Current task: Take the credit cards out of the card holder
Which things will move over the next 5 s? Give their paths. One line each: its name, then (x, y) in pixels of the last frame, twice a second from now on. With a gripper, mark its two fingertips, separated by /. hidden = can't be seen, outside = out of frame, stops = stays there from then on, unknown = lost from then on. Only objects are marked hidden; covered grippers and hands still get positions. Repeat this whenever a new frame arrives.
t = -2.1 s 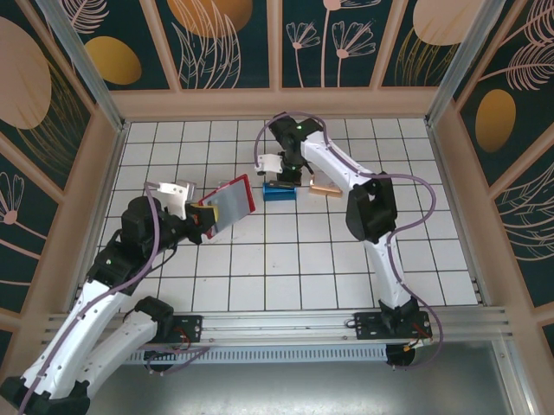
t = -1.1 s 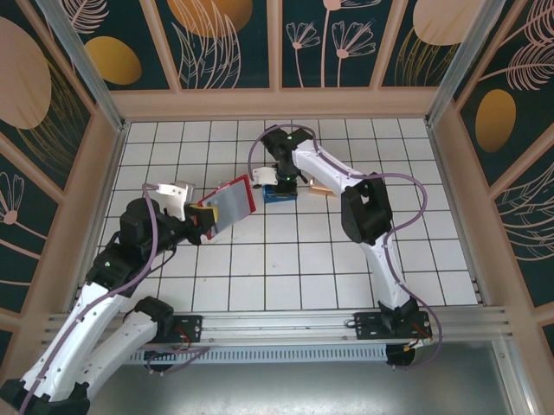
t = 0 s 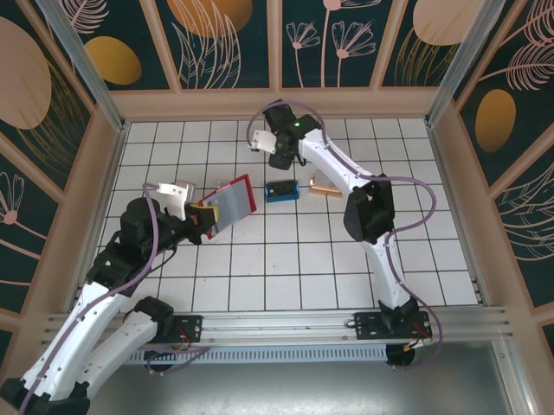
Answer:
red card holder: (227, 206) (242, 192) (255, 177) (260, 175) (263, 174) (264, 174) (267, 170) (269, 171) (262, 173) (252, 175) (248, 177)
robot's left gripper: (215, 207)/(216, 208) (227, 194)/(228, 194) (243, 175)/(244, 175) (251, 174)/(252, 174) (250, 176)/(250, 176) (246, 173)/(250, 179) (243, 173)/(245, 177) (246, 177)/(246, 177) (239, 163)/(239, 163) (231, 173)/(231, 173) (237, 176)/(237, 176)
robot's right gripper: (278, 159)/(280, 143) (280, 145)/(293, 133) (259, 183)/(275, 166) (260, 182)/(281, 166) (267, 180)/(268, 179) (270, 180)/(271, 180) (276, 175)/(276, 174) (273, 177)/(273, 177) (295, 167)/(308, 162) (264, 181)/(284, 171) (241, 192)/(266, 177)

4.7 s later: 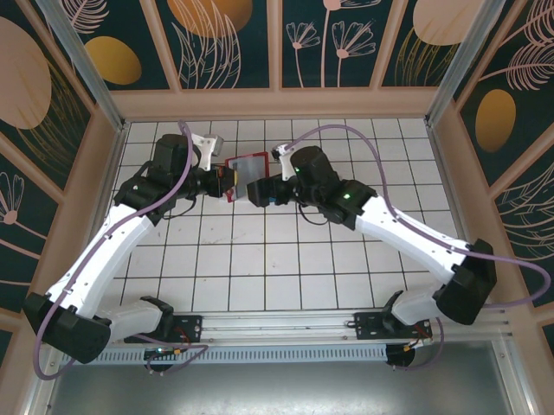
red card holder: (248, 176) (249, 177) (249, 176) (252, 173) (258, 172) (265, 171) (272, 170) (274, 172) (274, 174) stops
black credit card: (241, 178) (243, 179) (243, 178) (244, 177) (248, 176) (254, 176) (259, 177) (260, 179) stops
robot's left gripper: (234, 175)/(235, 175) (237, 176)/(238, 176) (237, 175)/(238, 175) (238, 172)/(239, 172) (238, 172)/(239, 172) (246, 172)/(246, 172) (247, 173)/(248, 173) (249, 175)/(249, 176) stops
robot's right gripper: (248, 187)/(274, 174) (238, 190)/(262, 175) (240, 190)/(264, 175) (245, 194)/(268, 178) (299, 166)/(331, 162) (283, 177)/(292, 163) (273, 190)/(275, 180) (271, 184)/(275, 175) (268, 185)/(272, 176) (271, 189)/(273, 183) (262, 190)/(265, 182)

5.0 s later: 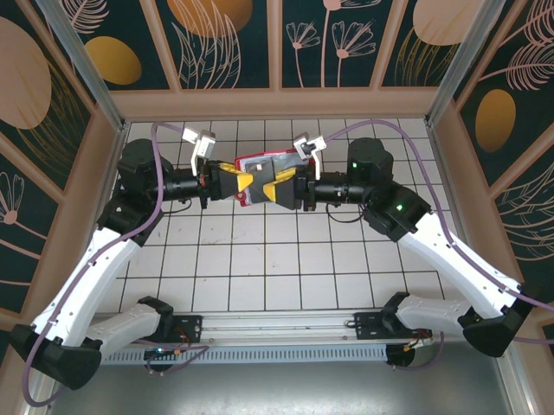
red card holder: (275, 177) (276, 182) (278, 188) (277, 184) (273, 180) (251, 173) (230, 166) (232, 174) stops
black credit card: (262, 182) (262, 185) (267, 191) (275, 189) (282, 187) (287, 185) (293, 184) (289, 182) (281, 180) (282, 188) (280, 195)
robot's left gripper: (251, 176)/(251, 176) (252, 176)/(253, 179) (254, 180)/(255, 180) (253, 177)/(253, 177) (249, 173)/(249, 173) (225, 162)/(226, 163) (214, 167)/(215, 168) (215, 175)/(216, 176) stops
robot's right gripper: (262, 190)/(265, 182) (265, 192)/(266, 188) (272, 195)/(272, 195) (281, 193)/(282, 192) (289, 190)/(290, 189) (307, 176)/(308, 176) (298, 186)/(298, 185) (295, 178)/(295, 178) (283, 177)/(283, 177) (286, 189)/(286, 189) (281, 198)/(281, 198)

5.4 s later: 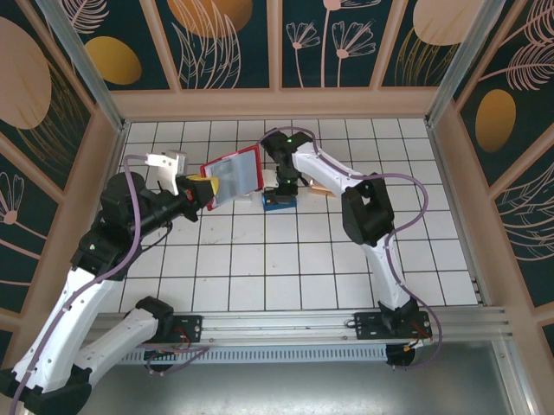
red card holder: (232, 176) (233, 175) (242, 170) (254, 165) (254, 164) (256, 164) (258, 163) (262, 174) (265, 178) stops
robot's left gripper: (214, 178)/(215, 179) (213, 178)/(214, 179) (223, 172)/(224, 173) (235, 163)/(236, 163) (238, 162)/(238, 162) (238, 163)/(238, 163) (236, 166)/(237, 166) (235, 175)/(236, 176) (234, 176)/(234, 181) (229, 182)/(229, 188) (234, 175)/(234, 184)
robot's right gripper: (282, 198)/(280, 191) (281, 174)/(282, 165) (303, 129)/(312, 122) (245, 171)/(260, 156) (244, 167)/(260, 155) (259, 161)/(259, 161) (267, 169)/(284, 156) (288, 181)/(301, 160) (284, 184)/(284, 183) (289, 181)/(289, 180) (287, 186)/(287, 185)

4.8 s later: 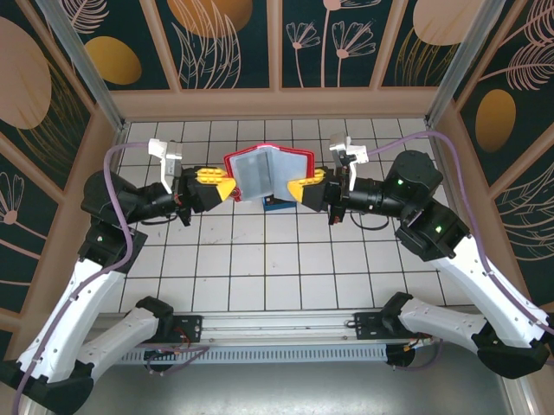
red card holder: (269, 174) (266, 176) (267, 174) (267, 173) (266, 173) (266, 173) (266, 173) (264, 176) (259, 176) (256, 160) (254, 157)
black credit card: (252, 176) (248, 179) (248, 176) (250, 174) (249, 174) (247, 173) (247, 174) (245, 177) (239, 177) (236, 165) (238, 162)
robot's left gripper: (234, 179)/(234, 181) (234, 174)/(235, 183) (230, 170)/(233, 183) (232, 174)/(233, 180) (229, 173)/(229, 179) (234, 169)/(235, 174) (230, 172)/(231, 179) (234, 172)/(235, 178) (235, 175)/(235, 175) (233, 159)/(233, 160) (232, 157)/(233, 157)
robot's right gripper: (288, 184)/(288, 182) (287, 187)/(287, 186) (288, 183)/(288, 182) (288, 183)/(288, 182) (287, 181)/(287, 180) (286, 183)/(286, 182) (286, 182)/(286, 181) (284, 187)/(284, 186) (280, 187)/(281, 186) (290, 164)/(301, 156) (250, 153)/(271, 145)

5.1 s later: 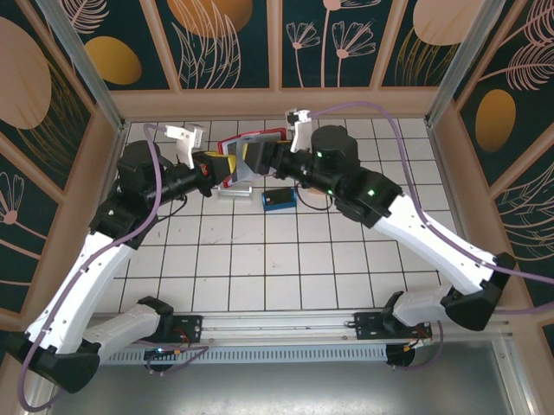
red card holder: (254, 157) (251, 157) (250, 156) (252, 158) (260, 163) (265, 165) (269, 167) (269, 165) (268, 165) (268, 166) (267, 170)
black credit card: (239, 162) (237, 162) (237, 161) (241, 162) (249, 168) (251, 171) (253, 171) (254, 171) (255, 171) (255, 172) (255, 176)
robot's left gripper: (232, 157)/(233, 157) (232, 157)/(233, 157) (230, 156)/(230, 156) (235, 157)/(235, 157) (240, 163)/(241, 164) (242, 167)/(243, 167) (244, 167)/(244, 168) (246, 165)/(246, 165) (246, 166)/(246, 166) (246, 166)/(246, 166) (246, 171)/(246, 172)
robot's right gripper: (243, 146)/(264, 142) (232, 136)/(255, 138) (261, 149)/(283, 150) (280, 156)/(295, 148) (246, 175)/(251, 164) (266, 160)/(272, 153) (265, 167)/(269, 159) (263, 167)/(270, 159) (261, 168)/(268, 160) (259, 170)/(265, 162) (259, 177)/(262, 171)

